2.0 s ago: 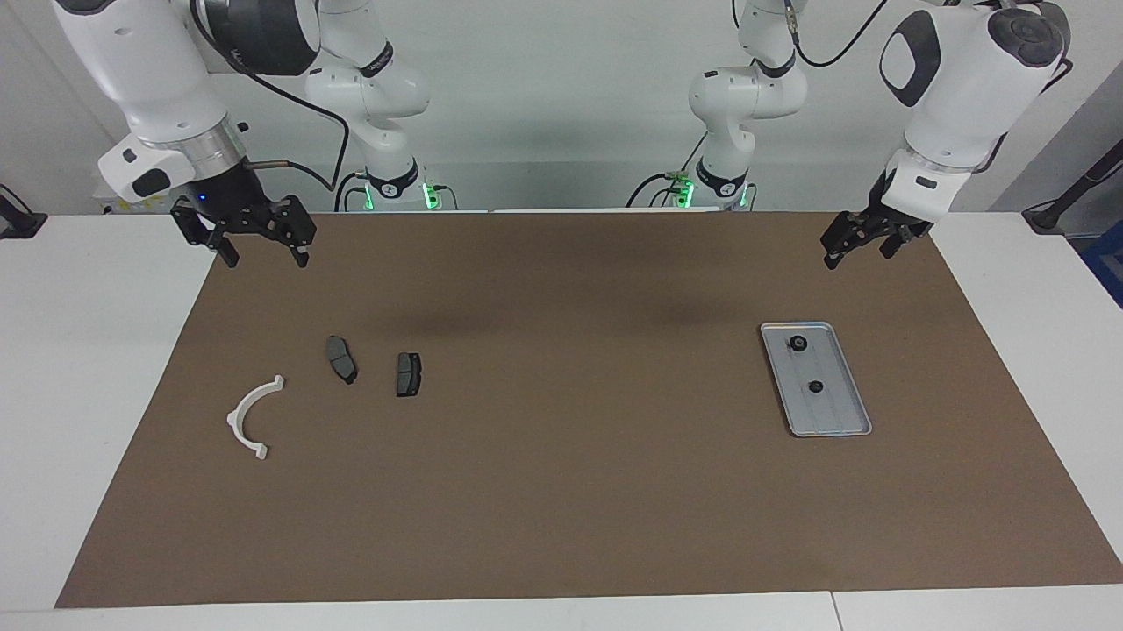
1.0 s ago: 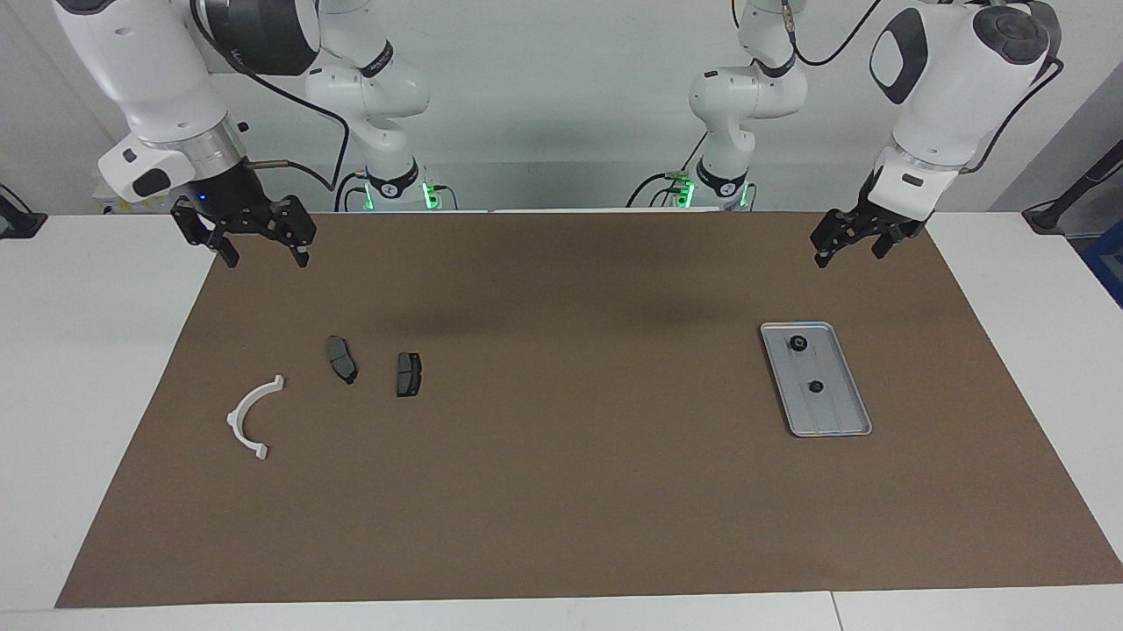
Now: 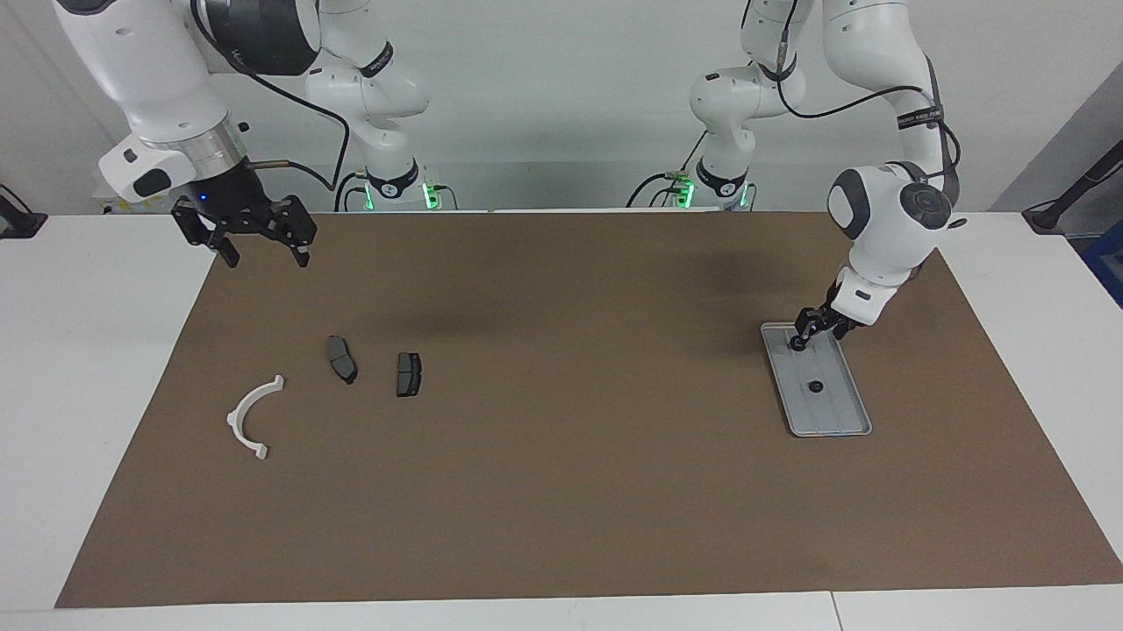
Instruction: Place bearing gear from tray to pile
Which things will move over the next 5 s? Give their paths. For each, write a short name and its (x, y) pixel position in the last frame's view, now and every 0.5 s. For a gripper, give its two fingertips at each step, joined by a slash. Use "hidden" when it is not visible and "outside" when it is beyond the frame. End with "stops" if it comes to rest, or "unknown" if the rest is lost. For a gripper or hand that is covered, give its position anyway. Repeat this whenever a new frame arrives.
larger black bearing gear: (797, 342) (797, 342) (797, 342) (796, 342) (795, 343) (700, 361) (606, 373) (610, 377) stops
robot's left gripper: (805, 343)/(838, 336) (797, 344)/(827, 337) (789, 345)/(817, 338) (788, 348)/(811, 342) (791, 350)/(805, 346) (702, 368)/(716, 360) (602, 380)/(615, 372) (608, 383)/(621, 375) (608, 385)/(620, 376) (607, 388)/(622, 377) (659, 390)/(695, 365)
robot's right gripper: (237, 262)/(301, 262) (239, 266)/(303, 266) (241, 269)/(304, 269) (242, 271)/(306, 271) (243, 272)/(307, 272) (243, 272)/(307, 272) (247, 274)/(310, 273) (251, 280)/(314, 279) (255, 283)/(318, 281) (260, 293)/(322, 291) (287, 306)/(349, 303)

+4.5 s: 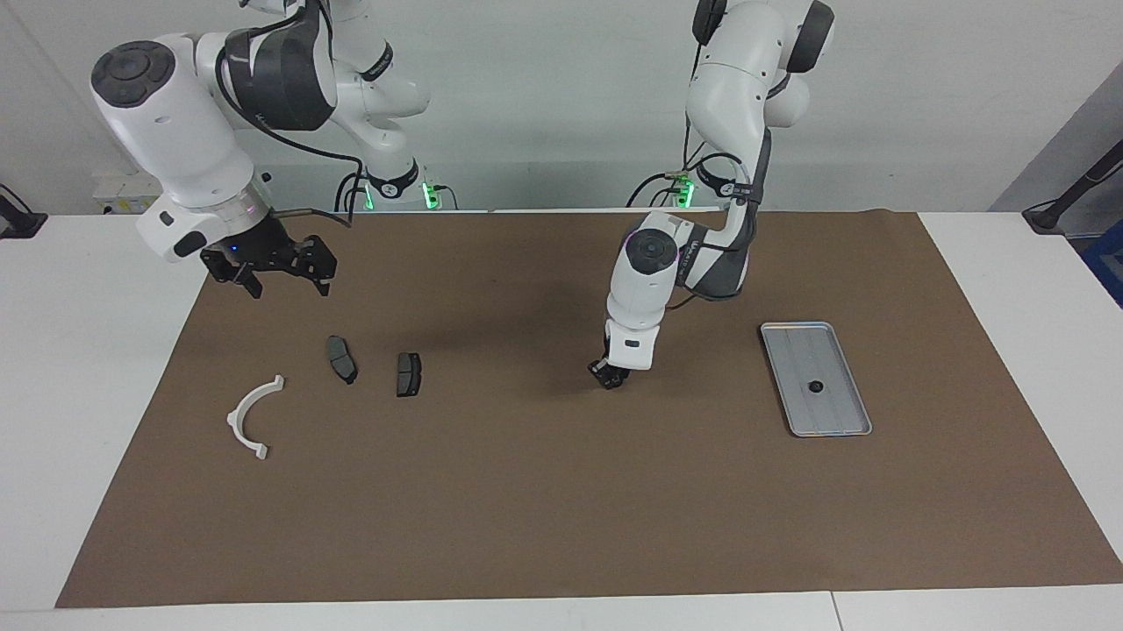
larger black bearing gear: (614, 379) (614, 379) (614, 379) (614, 379) (614, 379) (614, 379) (614, 379) (614, 379) (614, 379) (616, 379) (594, 390)
robot's left gripper: (608, 388)/(623, 377) (668, 388)/(704, 363) (785, 368)/(822, 351) (812, 378)/(835, 371) (806, 388)/(828, 381) (806, 390)/(826, 383) (811, 389)/(821, 385) (819, 381)/(829, 378) (823, 371)/(833, 367) stops
robot's right gripper: (261, 293)/(323, 291) (291, 309)/(353, 305) (399, 337)/(455, 344) (507, 353)/(556, 370) (561, 355)/(605, 377) (582, 363)/(624, 386) (591, 374)/(633, 395) (592, 375)/(634, 396) (597, 377)/(632, 395) (608, 382)/(628, 391) (596, 387)/(612, 393)

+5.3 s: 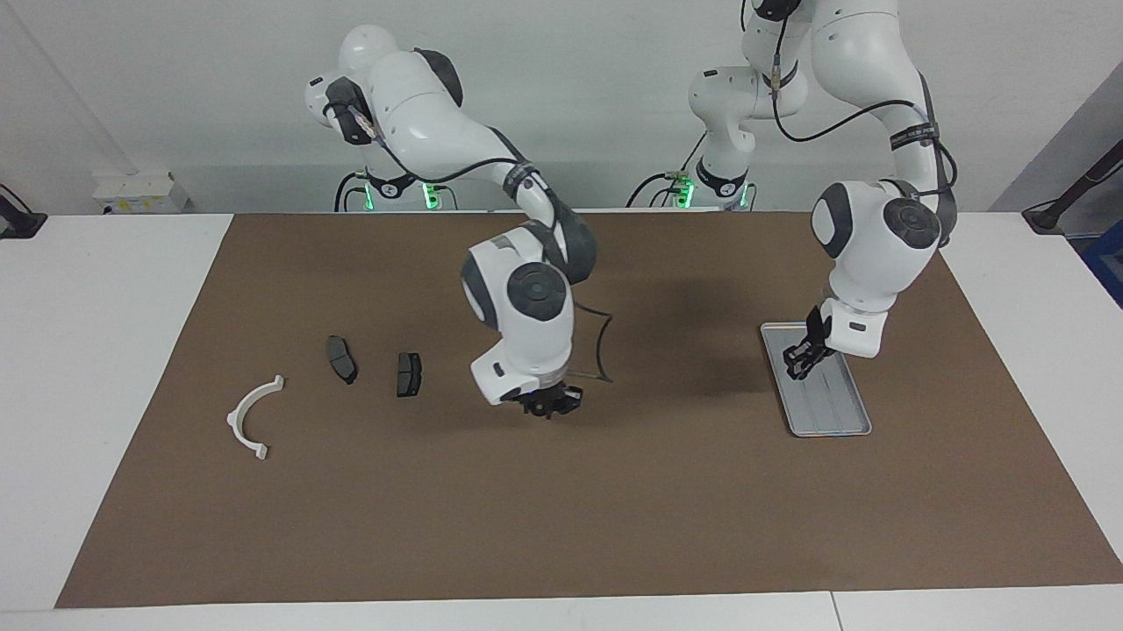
larger black bearing gear: (549, 407) (455, 438) (389, 460) (374, 468) stops
smaller black bearing gear: (795, 373) (674, 391) (604, 402) stops
robot's left gripper: (795, 376)/(804, 371) (639, 393)/(648, 387) (607, 408)/(616, 402) (606, 409)/(619, 400) (673, 388)/(709, 358) (842, 301)/(883, 279) (844, 271)/(890, 255) (846, 265)/(892, 250) (841, 265)/(888, 251) (845, 260)/(893, 245) (843, 256)/(892, 243)
robot's right gripper: (528, 410)/(546, 415) (425, 446)/(444, 448) (370, 463)/(389, 463) (362, 472)/(382, 472) (360, 473)/(383, 473) (357, 462)/(410, 463) (501, 401)/(547, 420) (575, 376)/(618, 397) (583, 385)/(625, 405) (585, 392)/(624, 410) (586, 396)/(621, 413)

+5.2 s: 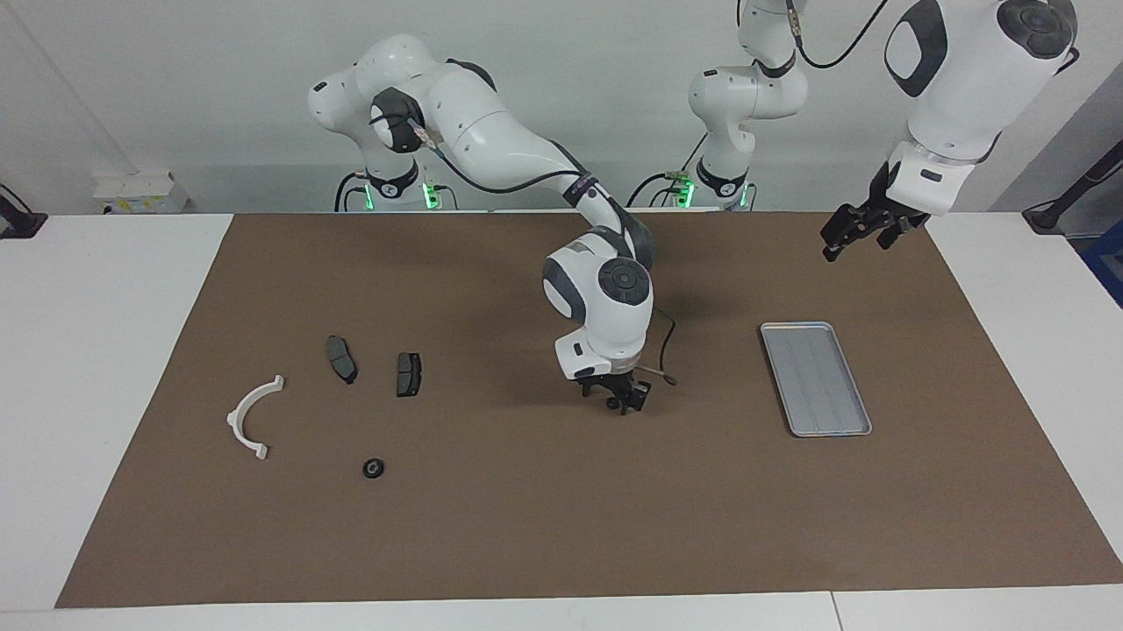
smaller black bearing gear: (612, 403) (611, 403) (609, 403) (464, 455) (335, 466) (323, 461) stops
robot's right gripper: (588, 395)/(623, 411) (600, 400)/(617, 408) (599, 402)/(610, 407) (460, 454)/(473, 457) (329, 469)/(343, 469) (315, 462)/(329, 463) (314, 461)/(327, 462) (297, 454)/(340, 455) (244, 341)/(311, 344) (239, 207)/(308, 205) (254, 237)/(318, 236)

